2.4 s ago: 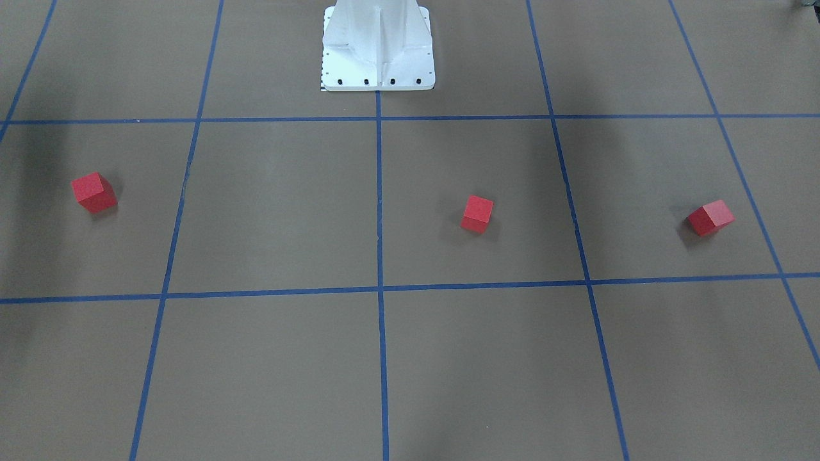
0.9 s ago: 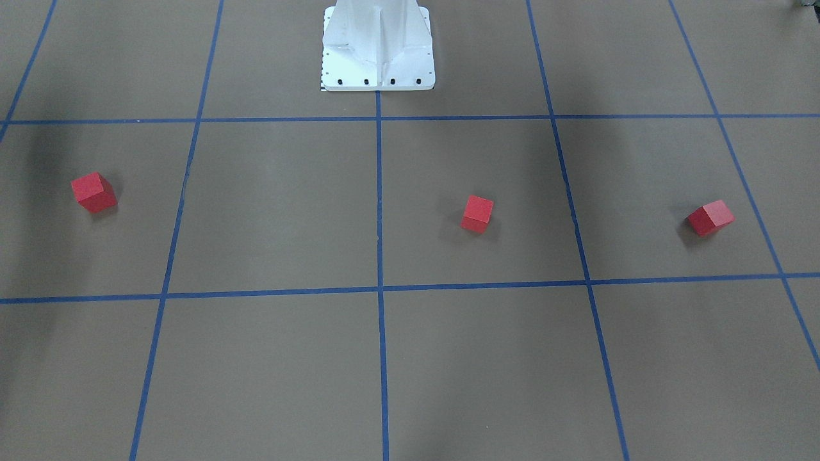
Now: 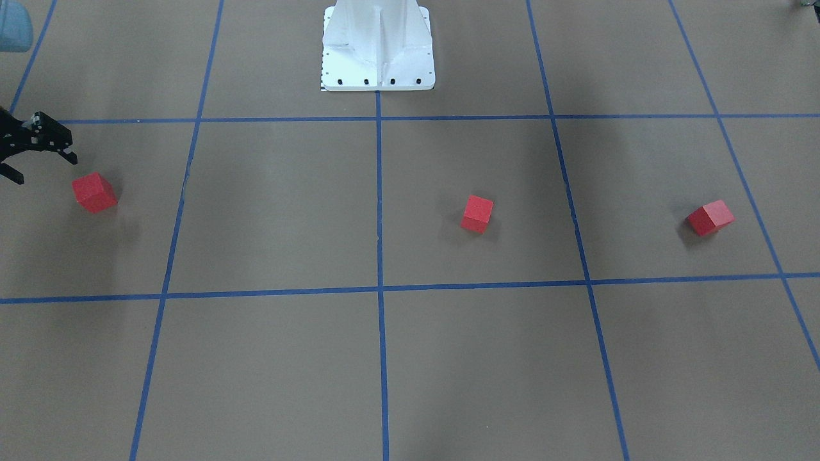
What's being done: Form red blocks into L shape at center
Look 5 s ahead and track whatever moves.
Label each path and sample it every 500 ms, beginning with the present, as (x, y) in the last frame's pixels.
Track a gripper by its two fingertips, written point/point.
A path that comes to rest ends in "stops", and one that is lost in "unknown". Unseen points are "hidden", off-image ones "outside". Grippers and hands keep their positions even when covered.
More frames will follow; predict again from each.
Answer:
red cube block: (94, 192) (94, 192) (106, 192) (138, 192) (171, 191) (216, 192) (281, 197) (346, 201) (370, 202) (375, 201) (379, 201)
robot's left gripper: outside outside outside outside outside outside outside outside/(777, 149) (709, 183)/(662, 167) (621, 198)/(574, 179) (564, 212)/(519, 194)
robot's right gripper: (75, 163)/(26, 181) (95, 165)/(47, 184) (106, 179)/(60, 198) (107, 190)/(77, 203) (130, 185)/(104, 195) (264, 185)/(238, 190) (356, 187)/(330, 187) (377, 201)/(352, 201) (383, 201)/(358, 200) (390, 199)/(365, 198) (397, 197)/(363, 196)

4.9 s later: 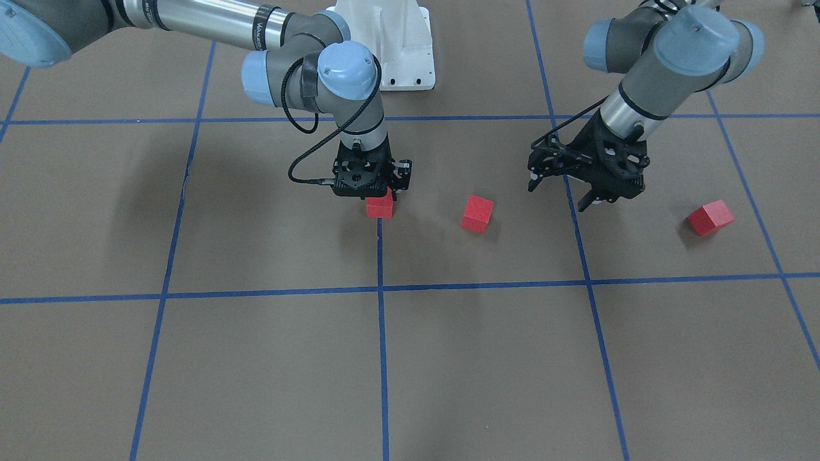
red cube block: (477, 214) (477, 214) (477, 214) (472, 214) (456, 213) (437, 214) (400, 224) (372, 231) (375, 230) stops
robot's left gripper: (578, 208)/(532, 190) (530, 214)/(486, 198) (497, 216)/(454, 205) (498, 219)/(456, 209) (488, 225)/(463, 219) (447, 222)/(421, 220) (392, 241)/(364, 241) (381, 240)/(354, 241) (386, 241)/(360, 241) (391, 240)/(366, 240) (390, 235)/(365, 235)
robot's right gripper: (393, 198)/(365, 198) (394, 187)/(349, 188) (302, 192)/(255, 195) (279, 197)/(232, 199) (268, 198)/(221, 199) (219, 195)/(172, 195) (178, 197)/(129, 196) stops

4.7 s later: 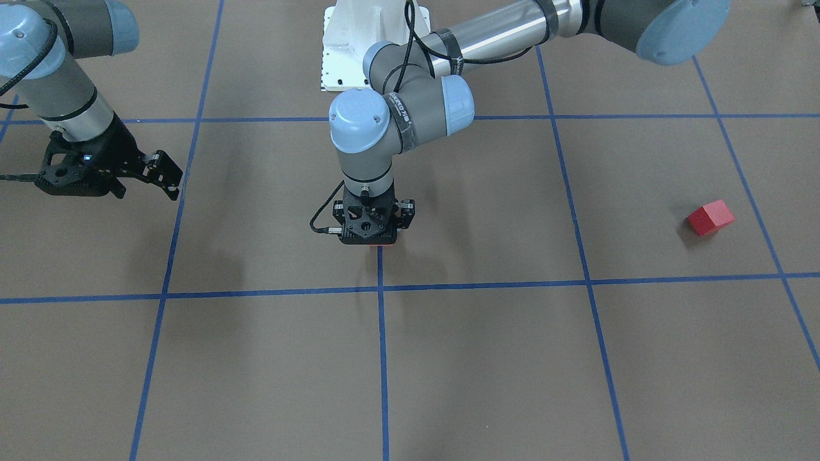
robot's left gripper: (391, 238)/(365, 238) (390, 234)/(365, 234) (390, 233)/(364, 233) (390, 234)/(365, 233) (389, 233)/(364, 233) (393, 232)/(368, 232) (397, 226)/(352, 224) (416, 218)/(369, 214) (545, 217)/(497, 209) (702, 230)/(654, 224) (778, 227)/(734, 231)

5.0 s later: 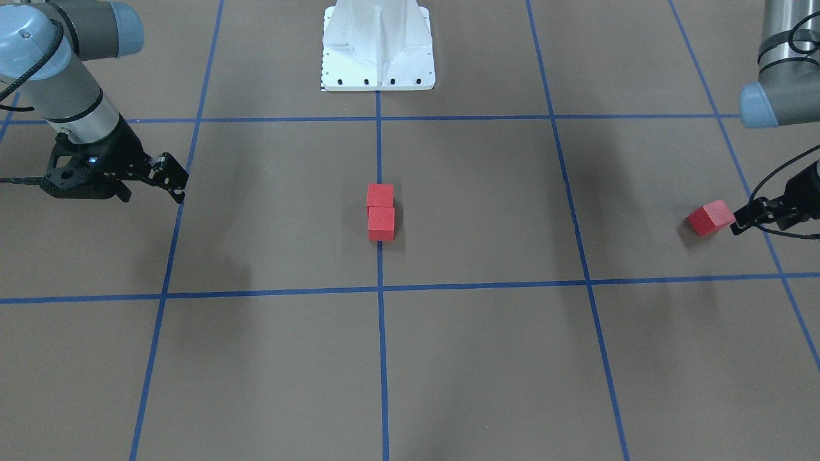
red cube block: (710, 218) (710, 218) (710, 218) (710, 218) (710, 218) (709, 218) (709, 218) (661, 212) (600, 205) (504, 211) (441, 217)
robot's left gripper: (778, 227)/(735, 231) (783, 215)/(745, 225) (779, 210)/(746, 225) (759, 208)/(728, 223) (733, 206)/(701, 220) (731, 209)/(700, 223) (727, 215)/(702, 226) (708, 219)/(690, 228) (618, 201)/(607, 219) (494, 197)/(488, 220) (442, 206)/(438, 230)

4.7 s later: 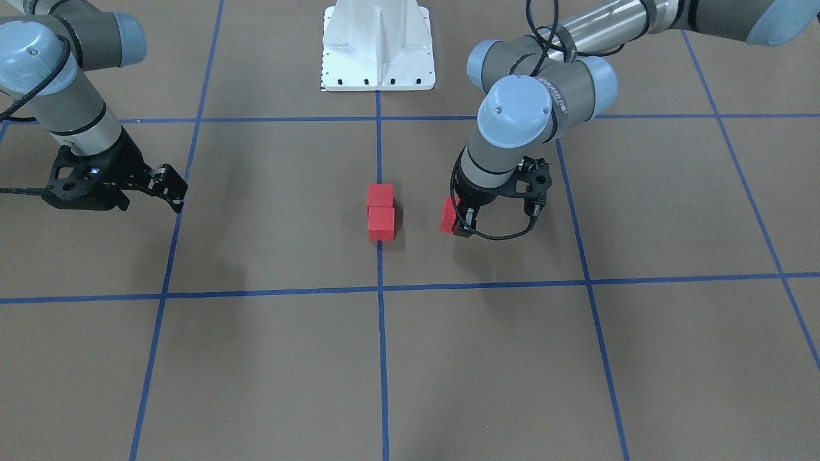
red cube block: (456, 215) (427, 219) (420, 220) (415, 221) (410, 223) stops
robot's left gripper: (464, 205)/(460, 230) (429, 210)/(425, 234) (421, 215)/(417, 239) (419, 214)/(415, 238) stops

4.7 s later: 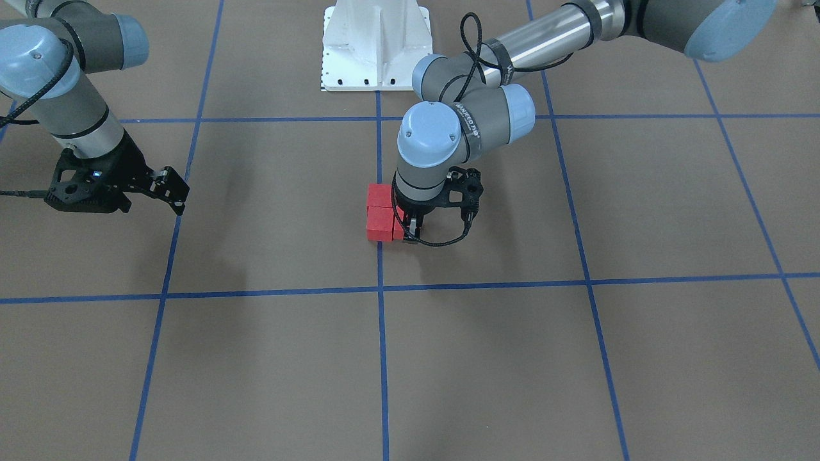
robot's left gripper: (412, 214)/(409, 238) (412, 214)/(409, 238) (412, 206)/(406, 243) (413, 202)/(406, 243) (442, 192)/(434, 232) (480, 189)/(468, 226) (593, 163)/(569, 190) (728, 142)/(690, 156) outside/(788, 144) outside/(807, 130) outside/(806, 132)
robot's right gripper: (180, 212)/(131, 210) (180, 212)/(131, 210) (180, 212)/(131, 210) (181, 216)/(132, 214) (183, 221)/(134, 220) (167, 225)/(118, 224) (115, 229)/(62, 230) (25, 231)/outside outside outside outside

